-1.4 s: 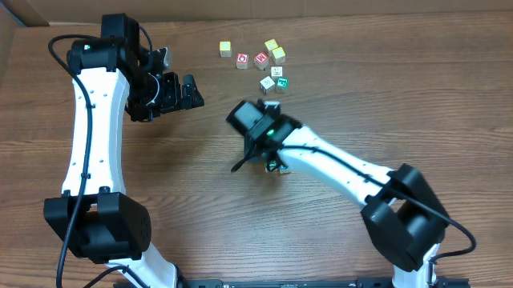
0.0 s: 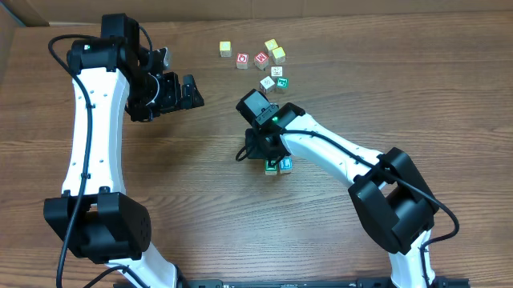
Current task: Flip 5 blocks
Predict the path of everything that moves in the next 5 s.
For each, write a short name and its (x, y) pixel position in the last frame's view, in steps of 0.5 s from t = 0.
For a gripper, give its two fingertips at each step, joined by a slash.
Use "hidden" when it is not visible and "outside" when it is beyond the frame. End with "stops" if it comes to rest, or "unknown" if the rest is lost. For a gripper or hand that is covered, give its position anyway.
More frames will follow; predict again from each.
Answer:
robot's right gripper: (259, 152)/(259, 152) (257, 171)/(257, 171) (264, 168)/(264, 168) (266, 166)/(266, 166) (270, 163)/(270, 163) (260, 151)/(260, 151) (300, 96)/(336, 106) (322, 86)/(358, 99) (304, 46)/(340, 53) (278, 22)/(314, 19) (276, 56)/(308, 52)

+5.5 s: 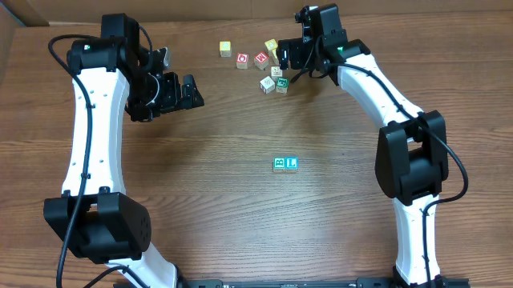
robot's right gripper: (278, 53)/(310, 49) (272, 58)/(303, 48) (276, 75)/(295, 68) (278, 80)/(294, 77) (273, 83)/(289, 82) (282, 78)/(296, 77) (278, 78)/(300, 77) (281, 83)/(294, 81) stops

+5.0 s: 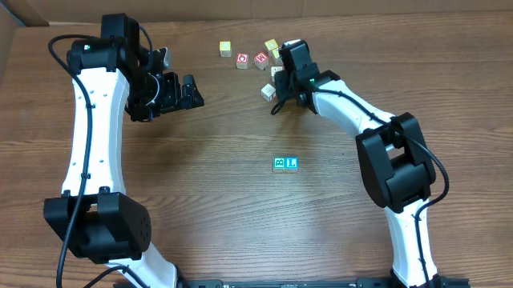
robot's right gripper: (283, 80)/(296, 77) (286, 80)/(298, 78) (287, 82)/(297, 80) (292, 79)/(301, 77) (259, 127)/(269, 125) (249, 162)/(258, 162) (253, 161)/(264, 161) (249, 163)/(265, 162) (243, 182)/(243, 182) (253, 180)/(253, 180) (250, 178)/(250, 178)

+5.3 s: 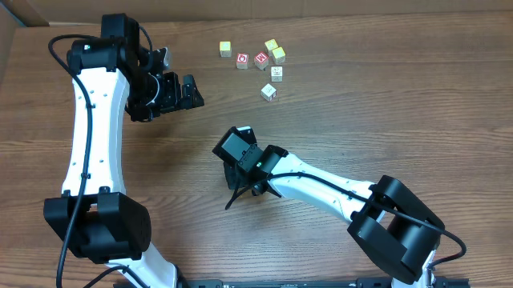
robot's right gripper: (241, 171)/(241, 171) (253, 178)/(253, 178) (259, 177)/(260, 177) (247, 171)/(247, 171) (247, 174)/(247, 174) (248, 167)/(248, 167) (258, 172)/(258, 172) (251, 164)/(251, 164) (257, 162)/(257, 162) (259, 161)/(259, 161) (266, 130)/(278, 129)

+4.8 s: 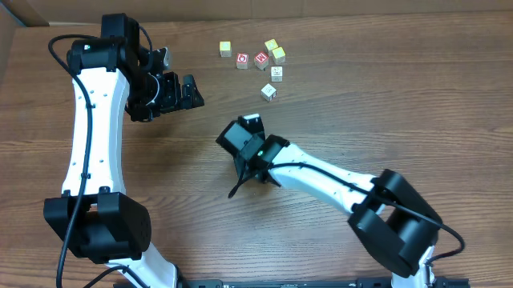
robot's left gripper: (163, 112)/(200, 102) (163, 112)/(200, 102) (163, 112)/(200, 102) (162, 102)/(199, 93) (188, 92)/(199, 87) (235, 92)/(256, 90) (255, 78)/(282, 84) (257, 84)/(277, 93) (266, 83)/(277, 89) (265, 87)/(276, 93) (266, 88)/(275, 93)
robot's right gripper: (253, 155)/(256, 154) (316, 104)/(354, 110) (366, 101)/(404, 114) (393, 101)/(430, 119) stops

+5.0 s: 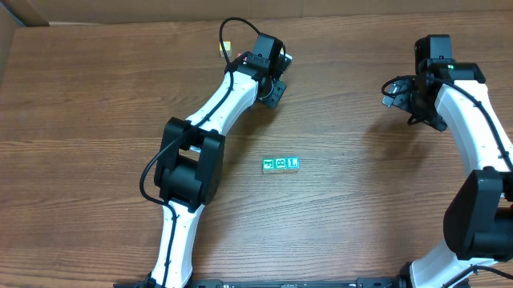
white picture block: hidden hidden hidden hidden hidden hidden hidden (248, 120) (239, 136) hidden hidden
robot's left gripper: (266, 88)/(275, 93) (264, 93)/(273, 97) (260, 80)/(280, 88) (264, 84)/(279, 90) (265, 87)/(278, 92) (267, 90)/(275, 93) (261, 82)/(269, 85) (246, 117)/(252, 117) (238, 133)/(243, 133) (243, 158)/(248, 158) (243, 167)/(251, 166)

